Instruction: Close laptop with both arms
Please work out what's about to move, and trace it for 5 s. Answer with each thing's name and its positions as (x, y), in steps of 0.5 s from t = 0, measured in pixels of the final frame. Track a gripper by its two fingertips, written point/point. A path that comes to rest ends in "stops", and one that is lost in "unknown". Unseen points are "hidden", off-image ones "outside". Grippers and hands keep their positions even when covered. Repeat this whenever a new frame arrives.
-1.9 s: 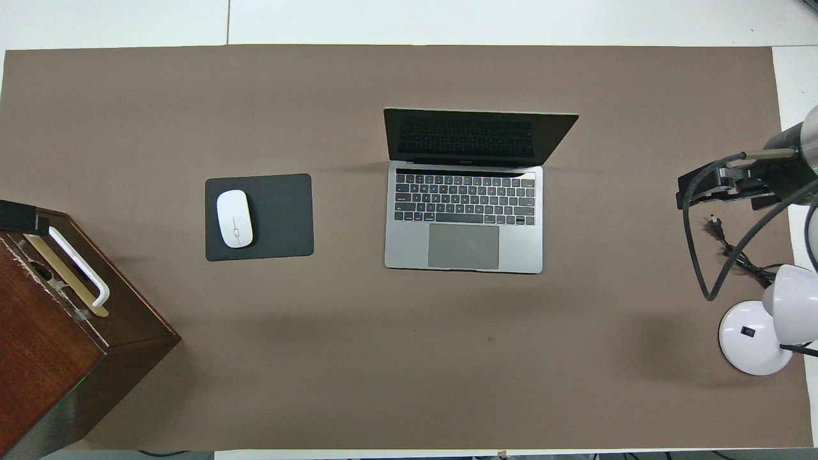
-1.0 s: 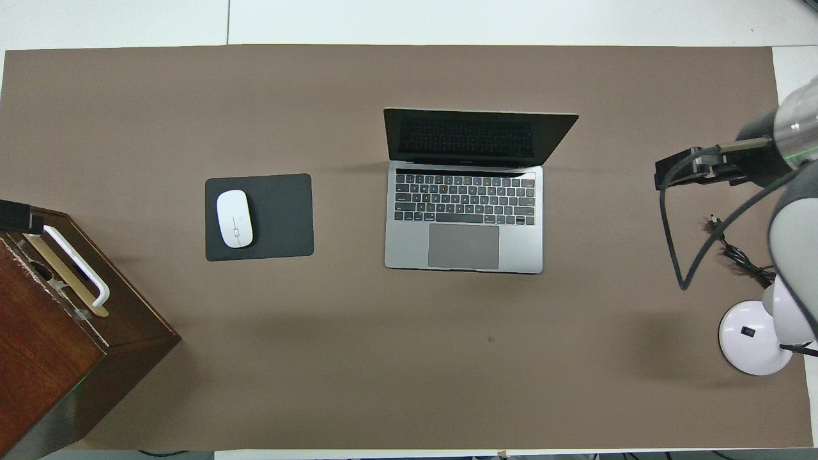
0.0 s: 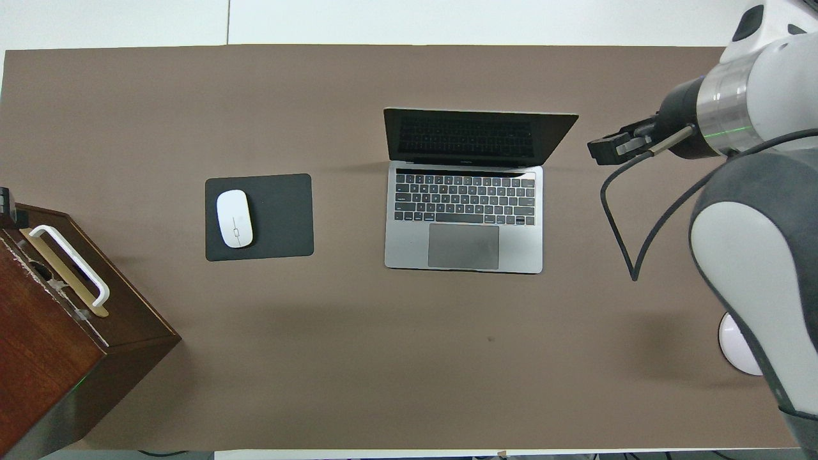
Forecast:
robot's left gripper: (22, 218)/(11, 220) (85, 197)/(84, 197) (203, 203)/(203, 203) (269, 229)/(268, 229) (313, 232)/(313, 232) (358, 230)/(357, 230) (377, 232)/(377, 232) (390, 238)/(390, 238) (402, 247)/(402, 246) (399, 244)/(399, 244) (391, 239)/(391, 239)
robot's right gripper: (632, 133)/(595, 150) (573, 106)/(559, 113) (529, 76)/(528, 76) (511, 75)/(511, 75) (495, 84)/(495, 84) (494, 82)/(494, 82) (494, 82)/(493, 82) (493, 80)/(493, 80) (493, 79)/(493, 80) (494, 83)/(493, 83) (488, 97)/(487, 97)

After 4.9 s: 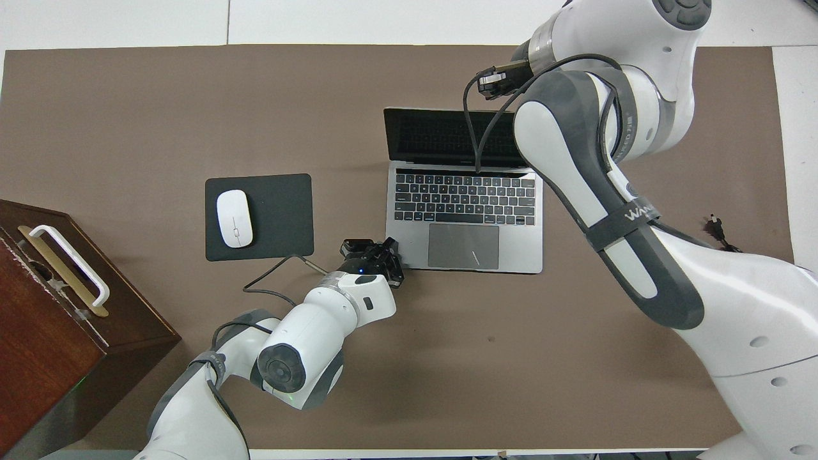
silver laptop: (469, 190) (469, 192) (468, 203) (467, 214) stops
robot's right gripper: (489, 93)/(489, 94) (482, 113)/(481, 113) (481, 134)/(481, 134) (486, 159)/(485, 159) (488, 180)/(488, 180) (489, 193)/(489, 193) (489, 202)/(489, 202) stops

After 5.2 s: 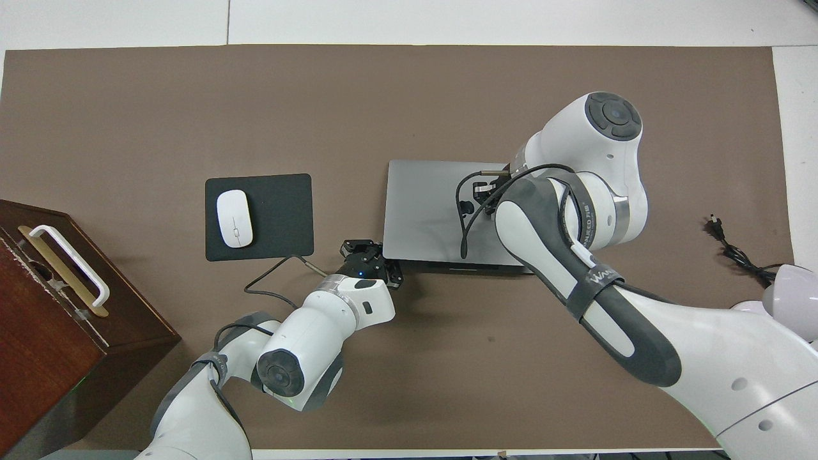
robot's left gripper: (391, 239)/(391, 239) (391, 239)/(391, 239) (391, 239)/(391, 239) (384, 250)/(384, 250) (343, 274)/(343, 274) (262, 295)/(262, 295) (162, 289)/(128, 276) (62, 269)/outside (34, 237)/outside (24, 218)/outside (22, 217)/outside
robot's right gripper: (489, 207)/(488, 207) (497, 198)/(496, 198) (508, 200)/(508, 200) (550, 196)/(523, 195) (591, 197)/(533, 197) (634, 204)/(574, 209) (655, 214)/(593, 221) (669, 215)/(603, 223) (697, 217)/(628, 225) (716, 201)/(646, 207) (719, 201)/(649, 207)

